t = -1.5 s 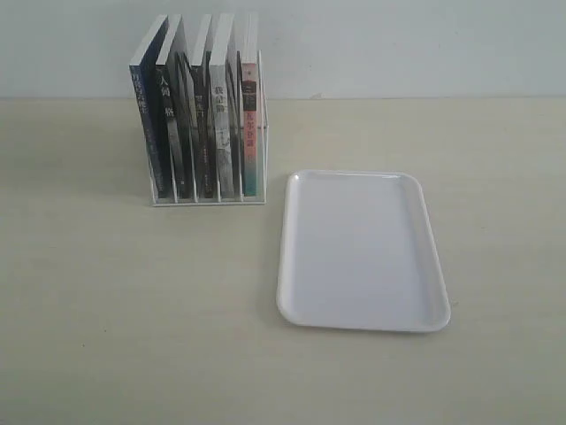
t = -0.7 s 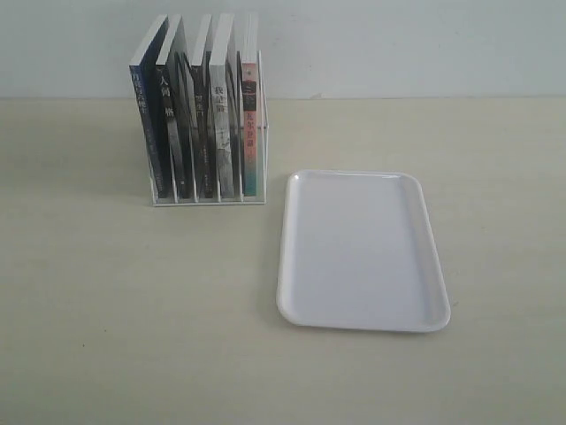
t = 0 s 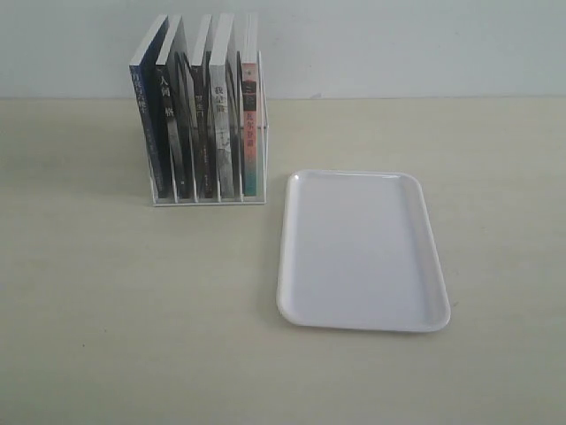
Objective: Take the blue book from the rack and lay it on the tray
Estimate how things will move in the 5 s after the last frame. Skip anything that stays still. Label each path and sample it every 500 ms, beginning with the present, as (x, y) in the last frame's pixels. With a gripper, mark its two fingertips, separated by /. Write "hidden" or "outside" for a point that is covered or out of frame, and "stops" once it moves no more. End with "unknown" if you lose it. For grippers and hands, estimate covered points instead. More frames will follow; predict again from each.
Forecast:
robot's right gripper: outside outside outside outside outside outside outside outside (520, 119)/(520, 119) (327, 54)/(327, 54) (262, 115)/(263, 114)

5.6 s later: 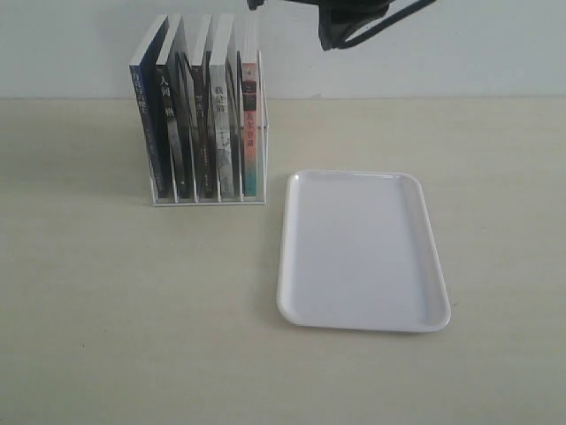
pink and teal book: (250, 108) (250, 108) (250, 108) (251, 108) (256, 107) (256, 99) (259, 93) (260, 91) (254, 112) stops
robot's right gripper: (316, 81)/(316, 81) (247, 100)/(278, 100) (223, 96)/(258, 98) (229, 102)/(261, 102) (239, 119)/(254, 119) (241, 99)/(256, 99) (245, 95)/(260, 95) (245, 97)/(261, 97) (230, 98)/(265, 98) (241, 49)/(275, 50) (96, 93)/(96, 93)

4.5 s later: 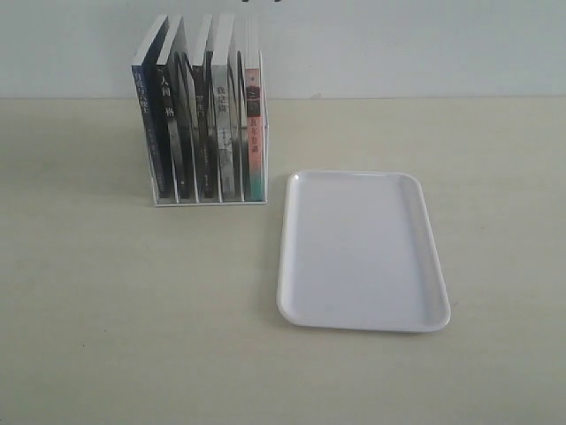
black book with white characters: (175, 108) (175, 108) (175, 108) (175, 108) (175, 108) (176, 108) (178, 108) (175, 94) (172, 75) (173, 79) (175, 96)
robot's right gripper: (241, 49)/(275, 50) (96, 93)/(96, 93) (81, 8)/(82, 8) (110, 80)/(149, 79) (138, 80)/(174, 83) (140, 105)/(176, 106) (151, 126)/(170, 127) (159, 114)/(170, 115) (155, 69)/(167, 70) (156, 67)/(167, 67) (155, 81)/(166, 80)

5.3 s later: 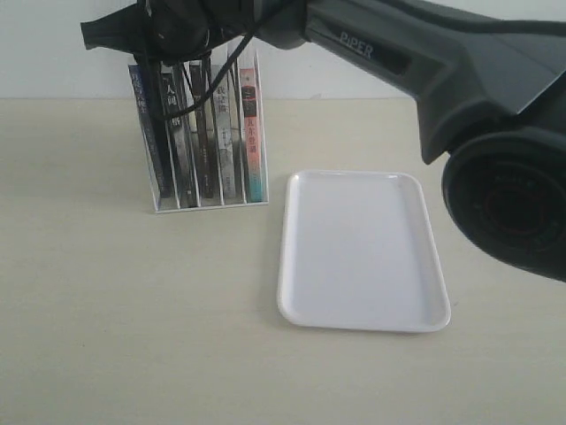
blue book: (151, 109) (151, 109) (151, 109) (151, 109) (151, 109) (152, 107) (155, 101) (147, 74) (140, 62) (134, 36) (213, 15)
robot's right gripper: (143, 101)/(174, 99) (61, 41)/(103, 41) (76, 81)/(115, 80) (106, 106)/(141, 107) (110, 124)/(136, 125) (114, 118)/(137, 120) (125, 116)/(142, 117) (127, 47)/(140, 49) (136, 41)/(150, 42) outside outside

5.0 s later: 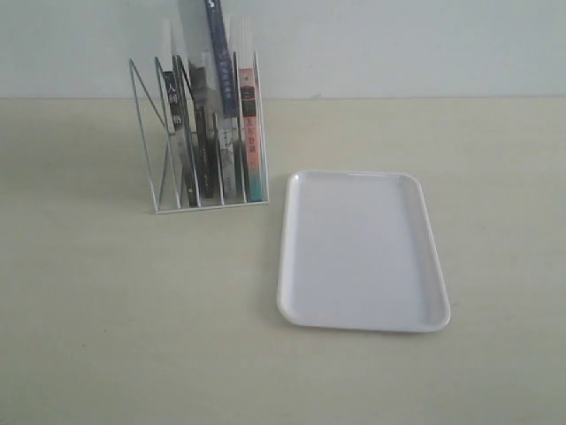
blue book: (208, 16) (287, 0) (323, 11) (392, 66) (402, 94) (374, 122) (361, 146) (358, 157) (356, 168) (360, 183) (335, 236)
robot's right gripper: outside outside outside outside (399, 52)/(412, 42) (351, 127)/(358, 114) (315, 173)/(319, 161) (318, 203)/(324, 192) (341, 228)/(348, 217) (356, 238)/(365, 228) (348, 271)/(372, 248)

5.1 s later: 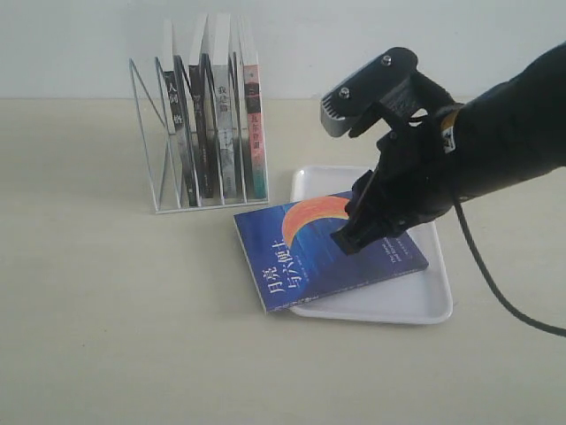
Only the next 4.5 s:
robot's right gripper: (346, 269)/(371, 246) (395, 163)/(395, 162) (443, 119)/(443, 119) outside outside outside outside outside stops

